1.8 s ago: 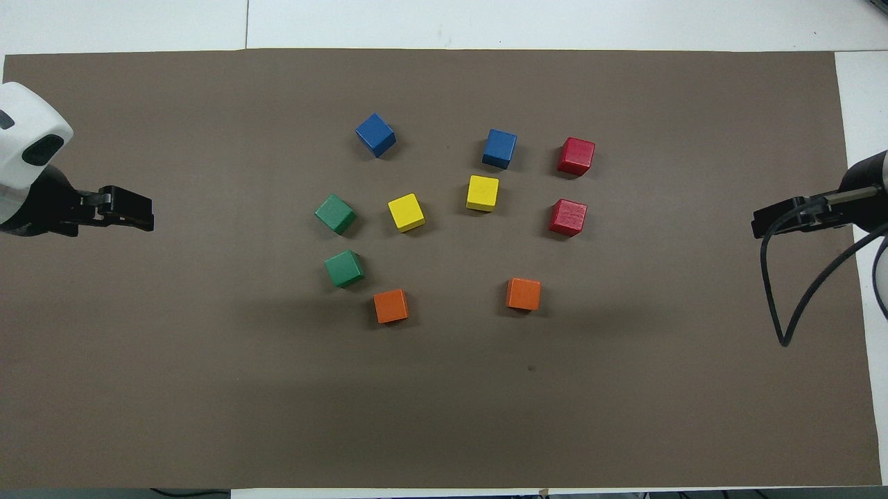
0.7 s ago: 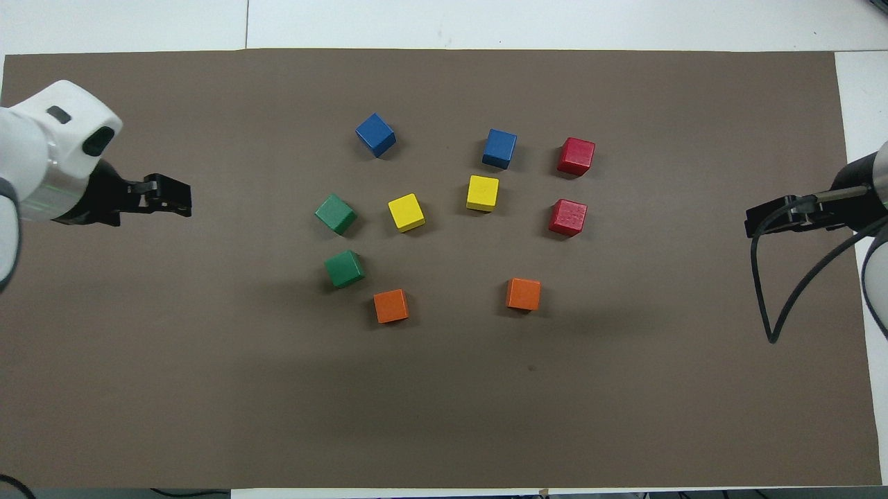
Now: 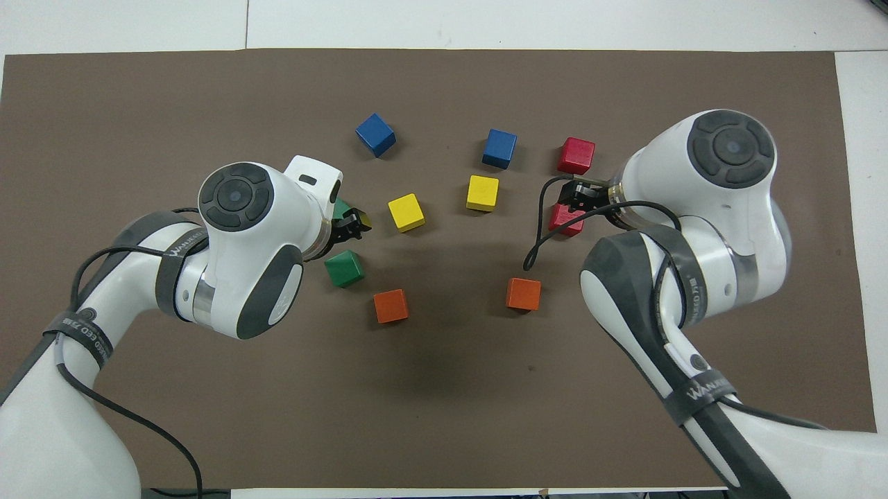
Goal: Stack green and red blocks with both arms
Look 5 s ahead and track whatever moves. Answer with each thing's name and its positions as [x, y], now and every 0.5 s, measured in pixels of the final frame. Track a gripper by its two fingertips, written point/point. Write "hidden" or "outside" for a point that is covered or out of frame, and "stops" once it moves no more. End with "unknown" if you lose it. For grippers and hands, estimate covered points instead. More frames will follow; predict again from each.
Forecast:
green block: [344, 269] [344, 269] [310, 260] [263, 250] [192, 242] [175, 242] [186, 244] stops
red block: [566, 218] [566, 218] [566, 218] [566, 218] [566, 218] [624, 211] [694, 227] [695, 228] [697, 229] hidden [697, 229]
robot's left gripper: [354, 236]/[307, 256] [362, 253]/[318, 273] [361, 261]/[333, 274] [266, 242]/[237, 250] [182, 242]/[153, 244] [191, 243]/[163, 244] [200, 245]/[171, 245] [201, 230]/[152, 233] [288, 170]/[241, 199] [335, 176]/[297, 208] [347, 196]/[311, 226]
robot's right gripper: [618, 220]/[566, 203] [609, 218]/[561, 201] [596, 217]/[550, 202] [589, 217]/[552, 205] [579, 218]/[552, 210] [650, 207]/[621, 203] [710, 218]/[681, 217] [712, 221]/[683, 221] [730, 200]/[678, 202] [665, 169]/[610, 160] [606, 155]/[558, 144]

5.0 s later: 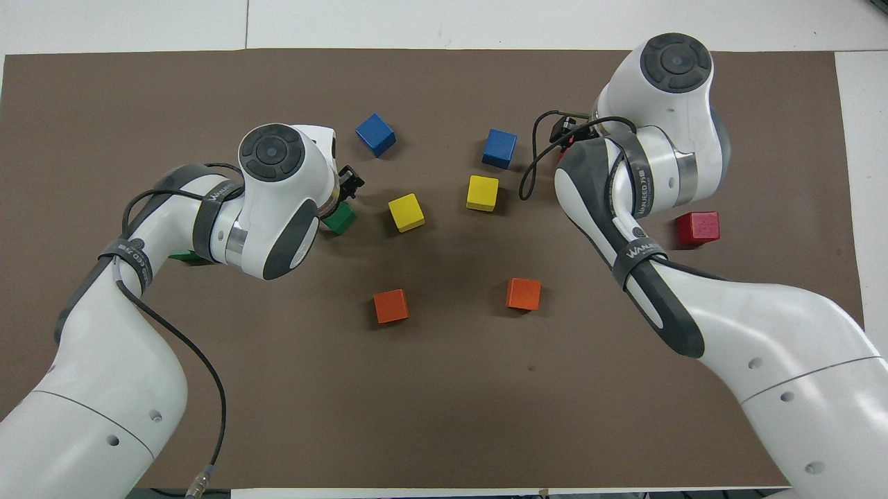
green block: [334, 213] [334, 213] [237, 215] [146, 228] [148, 233] [163, 240] stops
red block: [576, 155] hidden [576, 155] hidden hidden [719, 216] stops
robot's left gripper: [347, 195]/[311, 226] [342, 203]/[322, 221] [222, 211]/[190, 220] [153, 229]/[122, 229] [170, 232]/[140, 231] [179, 239]/[150, 239] [185, 242]/[154, 243] [190, 239]/[138, 240] [138, 233]/[74, 233] [120, 240]/[49, 240] [130, 240]/[60, 239]
robot's right gripper: [607, 156]/[559, 144] [603, 149]/[556, 137] [595, 162]/[553, 152] [589, 160]/[563, 154] [672, 171]/[642, 171] [734, 208]/[703, 210] [730, 216]/[700, 218] [729, 217]/[699, 219] [725, 219]/[696, 219] [738, 215]/[688, 216] [749, 190]/[694, 193]

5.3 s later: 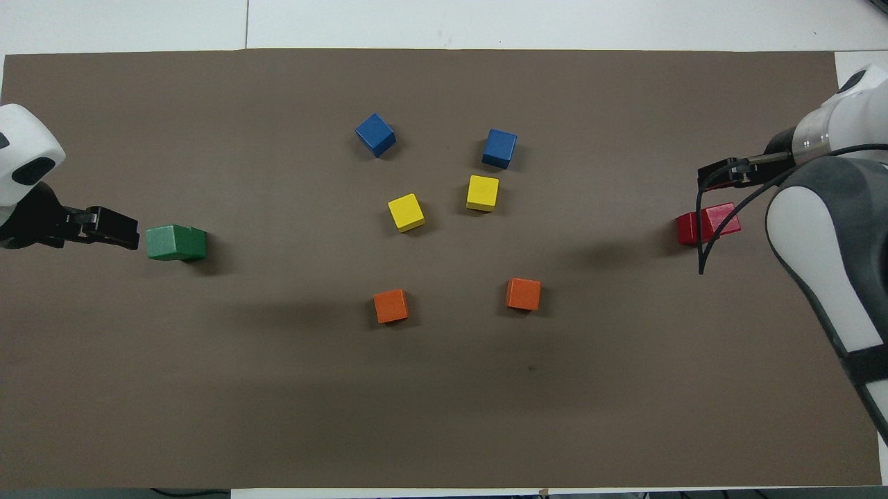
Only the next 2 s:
robot's right gripper: [764, 178]/[703, 184] [795, 184]/[728, 191] [818, 196]/[747, 204] [842, 215]/[767, 222] [850, 214]/[773, 223]

